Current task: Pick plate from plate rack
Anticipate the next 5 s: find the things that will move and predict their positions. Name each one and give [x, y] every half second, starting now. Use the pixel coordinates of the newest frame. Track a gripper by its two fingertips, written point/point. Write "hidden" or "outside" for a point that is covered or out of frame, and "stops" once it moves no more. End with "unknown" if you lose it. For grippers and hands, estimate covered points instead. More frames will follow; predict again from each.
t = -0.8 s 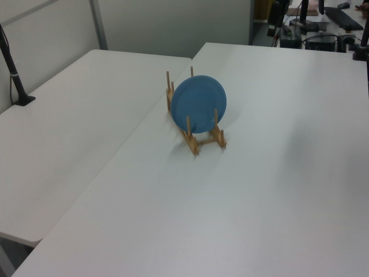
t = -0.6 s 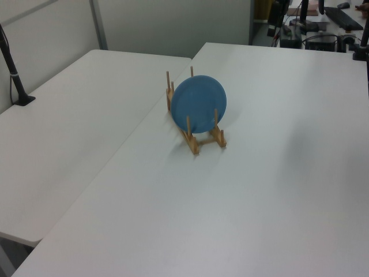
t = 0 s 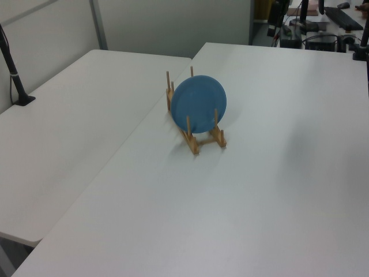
blue plate: [198, 104] [198, 104] [198, 104] [198, 104] [198, 104] [198, 104] [193, 101] [182, 93] [195, 85] [245, 83] [274, 95]
wooden plate rack: [194, 114] [194, 114] [194, 114] [194, 114] [194, 114] [194, 114] [191, 113] [184, 113] stops
gripper: [278, 27]/[271, 36] [278, 27]/[271, 36] [274, 27]/[275, 37] [247, 26]/[243, 39] [221, 50]/[210, 66] [211, 70]/[199, 84] [205, 75]/[201, 80] [204, 75]/[202, 76] [207, 57]/[206, 58] [256, 65]/[255, 65] [277, 74]/[277, 74]

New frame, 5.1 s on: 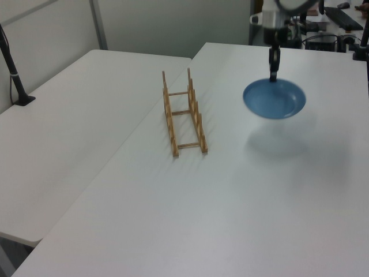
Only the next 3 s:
blue plate: [274, 99] [269, 120] [271, 130] stops
gripper: [274, 80]/[274, 80] [269, 102]/[269, 103] [271, 111]/[271, 113] [268, 82]/[267, 91] [274, 45]/[265, 52] [275, 42]/[264, 50] [274, 29]/[264, 37]

